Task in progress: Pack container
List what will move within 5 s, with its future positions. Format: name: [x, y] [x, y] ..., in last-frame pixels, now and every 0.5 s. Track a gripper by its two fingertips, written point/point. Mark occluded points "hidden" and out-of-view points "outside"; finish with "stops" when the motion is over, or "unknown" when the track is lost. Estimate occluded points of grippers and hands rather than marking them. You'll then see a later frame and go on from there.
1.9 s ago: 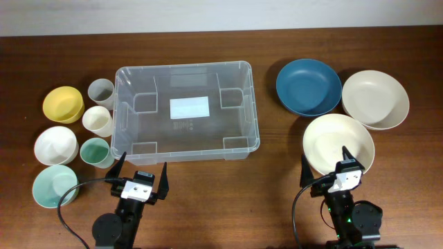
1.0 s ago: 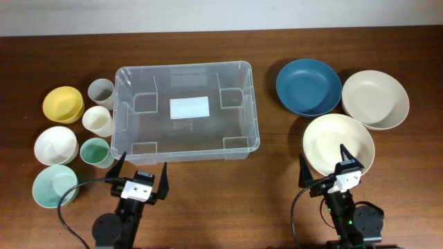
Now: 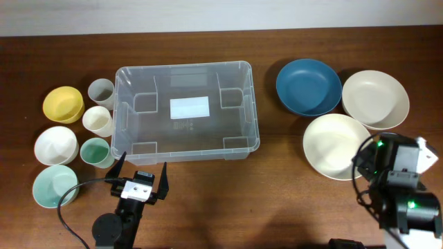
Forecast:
cream bowl: [338, 147] [338, 147] [338, 147] [336, 146] [330, 145] [325, 151] [325, 153] [325, 153] [322, 149] [319, 143] [330, 116]
robot's right gripper: [372, 152]/[403, 181] [363, 155]/[387, 185] [348, 152]/[370, 178] [350, 160]/[360, 171] [351, 169]/[351, 170] [368, 147]/[368, 147] [355, 142]/[377, 161] [334, 165]/[356, 185] [327, 168]/[347, 187] [332, 173]/[332, 173] [351, 143]/[351, 143]

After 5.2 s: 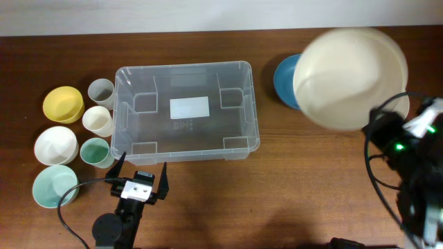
cream bowl: [351, 78] [262, 80] [190, 97] [183, 104] [182, 109] [174, 111] [171, 116] [167, 123] stops
robot's right gripper: [372, 109]/[372, 109] [267, 81]/[267, 81] [217, 98]/[217, 98] [215, 103]/[215, 103] [213, 104]/[215, 104] [205, 107]/[207, 107] [200, 112]/[202, 113] [197, 115]/[201, 115] [199, 112]/[205, 113] [209, 115]/[212, 116] [205, 119]/[208, 119]

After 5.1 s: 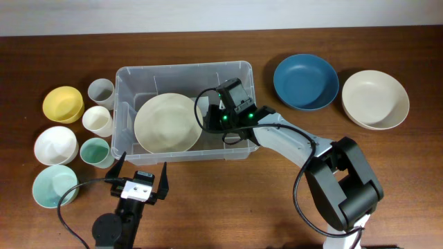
dark blue bowl: [306, 82] [306, 82] [306, 82] [306, 82] [306, 82] [306, 82] [306, 82] [303, 82] [290, 72] [273, 41] [198, 53]
robot's right gripper: [205, 119]/[208, 120] [202, 124]/[202, 124] [195, 123]/[195, 123] [189, 97]/[205, 95] [318, 35]/[354, 47] [311, 69]/[336, 88] [304, 90]/[322, 113] [306, 94]/[317, 109] [308, 94]/[308, 94] [311, 43]/[311, 43] [218, 76]/[218, 76]

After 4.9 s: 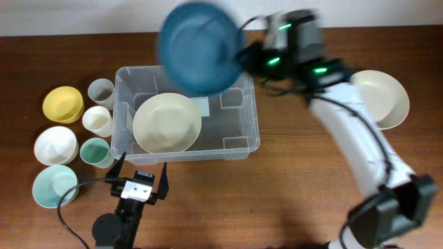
dark blue bowl: [201, 48] [189, 72] [178, 97] [167, 122] stops
beige bowl: [375, 100] [375, 100] [375, 100] [375, 100] [375, 100] [371, 100] [361, 101] [350, 102] [330, 79] [310, 67] [307, 68]
robot's right gripper: [230, 63]/[230, 63] [198, 105]/[198, 105] [197, 117]/[198, 117] [185, 117]/[206, 119] [266, 33]/[303, 40] [394, 86]/[417, 114] [363, 113]/[381, 139] [372, 123]/[373, 125] [359, 102]/[359, 102] [337, 37]/[337, 37] [323, 63]/[338, 79]

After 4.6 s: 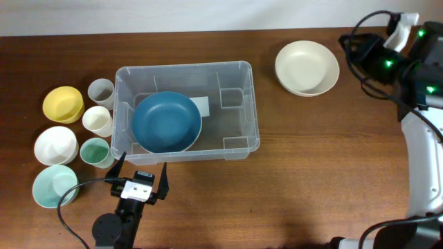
beige bowl: [307, 68] [307, 68] [307, 68] [307, 68] [307, 68] [306, 66] [302, 54] [246, 66] [173, 91] [169, 106] [165, 120]
robot's right gripper: [340, 40]/[345, 44] [319, 70]/[334, 86] [317, 73]/[331, 89] [313, 78]/[324, 90] [316, 83]/[325, 93] [321, 89]/[322, 90] [318, 77]/[318, 77] [278, 38]/[278, 38] [209, 86]/[209, 86] [204, 100]/[204, 100] [197, 112]/[198, 112]

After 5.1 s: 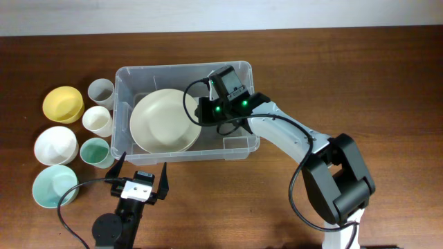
robot's left gripper: [126, 153]/[164, 163] [126, 153]/[164, 163] [126, 153]/[164, 163] [126, 153]/[164, 163] [126, 153]/[164, 163] [126, 153]/[164, 163] [113, 146]/[157, 153] [64, 106]/[119, 107] [33, 103]/[77, 90] [8, 151]/[36, 121] [34, 167]/[56, 139]
robot's right gripper: [196, 113]/[197, 113] [190, 112]/[206, 112] [272, 21]/[309, 27] [375, 77]/[409, 95] [371, 90]/[404, 108] stops

